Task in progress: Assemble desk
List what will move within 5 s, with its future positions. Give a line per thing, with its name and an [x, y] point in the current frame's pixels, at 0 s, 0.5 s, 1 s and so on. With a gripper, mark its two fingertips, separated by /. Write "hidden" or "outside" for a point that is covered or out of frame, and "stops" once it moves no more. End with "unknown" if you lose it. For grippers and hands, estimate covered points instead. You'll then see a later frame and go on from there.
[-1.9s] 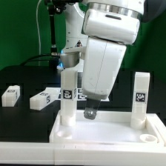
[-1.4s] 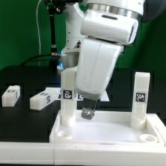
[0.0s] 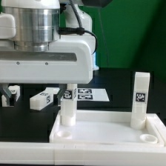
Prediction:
gripper: [15, 104]/[52, 104] [3, 101]/[38, 103] [3, 99]/[34, 102] outside/[25, 102] [6, 100]/[31, 102] [10, 99]/[31, 102] [14, 99]/[34, 101] [18, 97]/[36, 100] [22, 101]/[41, 105] [23, 102]/[44, 105] [23, 103]/[43, 106]

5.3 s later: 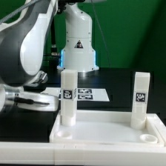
white tagged desk leg: hidden hidden hidden hidden [41, 89] [35, 81] [29, 80] [24, 84] [27, 86] [37, 87] [52, 90]
gripper: [24, 98]/[45, 102] [25, 98]/[44, 101] [30, 99]/[39, 100] [28, 92]/[37, 92] [26, 87]/[36, 87] [20, 73]/[30, 72] [15, 67]/[27, 65] [16, 61]/[29, 60] [20, 60]/[34, 59] [24, 62]/[39, 61] [51, 63]/[67, 62]

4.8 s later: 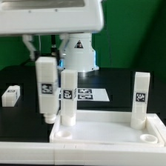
white tagged desk leg: [48, 88] [57, 91] [97, 91] [120, 92] [139, 94] [148, 96] [153, 99] [157, 102] [158, 104] [157, 104] [156, 104]
gripper: [39, 60]/[54, 60] [49, 63]/[64, 62] [88, 63]/[104, 62] [121, 64]/[137, 63] [134, 65]/[150, 64] [133, 66]/[149, 65] [145, 68]/[161, 67] [151, 71]/outside [150, 75]/[165, 74] [149, 74]/[164, 74] [152, 75]/outside

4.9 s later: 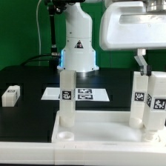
white tagged desk leg: [156, 104] [157, 105] [157, 106] [155, 109] [156, 110] [156, 111] [156, 111] [156, 111] [156, 111] [155, 111] [154, 111]
gripper: [151, 74]/outside [151, 75]/outside [150, 76]/[165, 76] [148, 80]/[164, 79] [149, 82]/[164, 81] [142, 83]/outside [136, 83]/outside [137, 77]/outside [134, 84]/outside [138, 85]/outside [147, 87]/[163, 87]

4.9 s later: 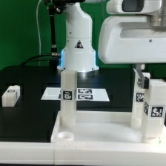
gripper: [147, 87]/[163, 87] [147, 87]/[164, 87] [147, 86]/[164, 88] [150, 86]/[163, 90] [146, 87]/outside [139, 88]/outside [140, 90]/outside [141, 92]/outside [150, 91]/[165, 90] [148, 91]/[165, 91] [149, 90]/[164, 93]

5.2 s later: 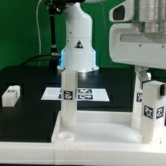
gripper: [149, 90]/[163, 93] [144, 89]/outside [139, 90]/outside [140, 92]/outside [142, 94]/outside [149, 93]/[165, 92] [148, 93]/[165, 93] [148, 93]/[164, 95] [149, 93]/[162, 96] [138, 91]/outside [140, 93]/outside

